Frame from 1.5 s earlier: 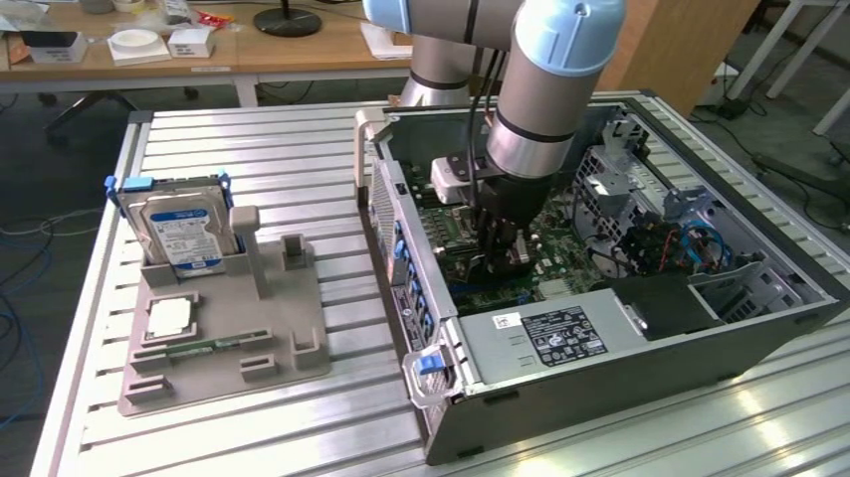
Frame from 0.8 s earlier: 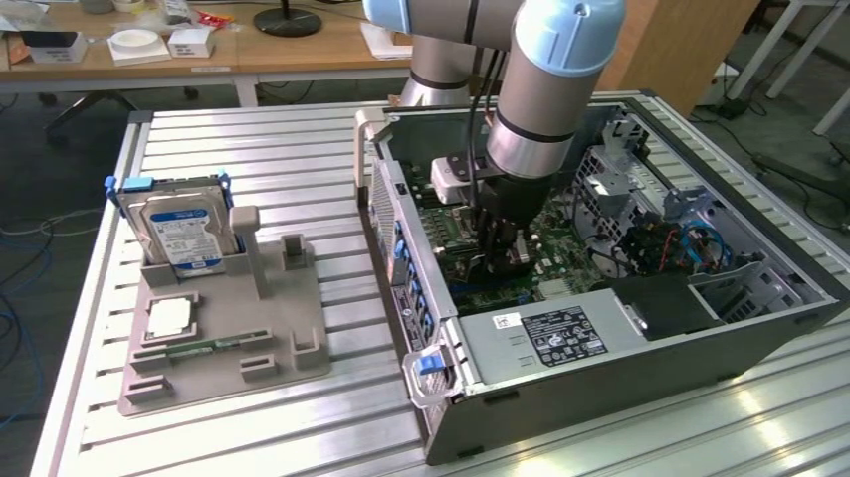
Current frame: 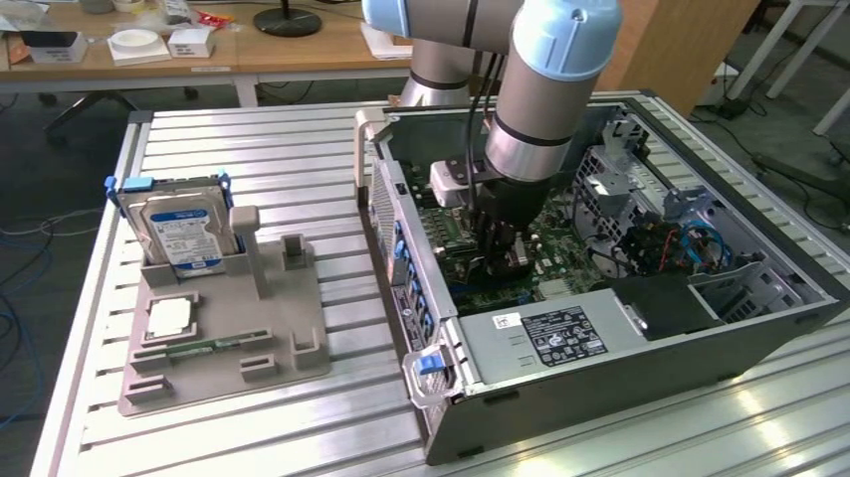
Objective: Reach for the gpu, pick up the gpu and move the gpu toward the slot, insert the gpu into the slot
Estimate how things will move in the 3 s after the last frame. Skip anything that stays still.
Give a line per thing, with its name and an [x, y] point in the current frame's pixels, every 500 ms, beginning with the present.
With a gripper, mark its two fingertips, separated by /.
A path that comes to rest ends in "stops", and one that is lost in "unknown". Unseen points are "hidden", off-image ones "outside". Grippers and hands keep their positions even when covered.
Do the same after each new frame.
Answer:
black robot gripper: [498, 274]/[495, 265] [498, 275]/[495, 264] [498, 277]/[494, 264] [500, 272]/[495, 257] [502, 265]/[497, 249] [504, 259]/[498, 243] [505, 253]/[500, 237]

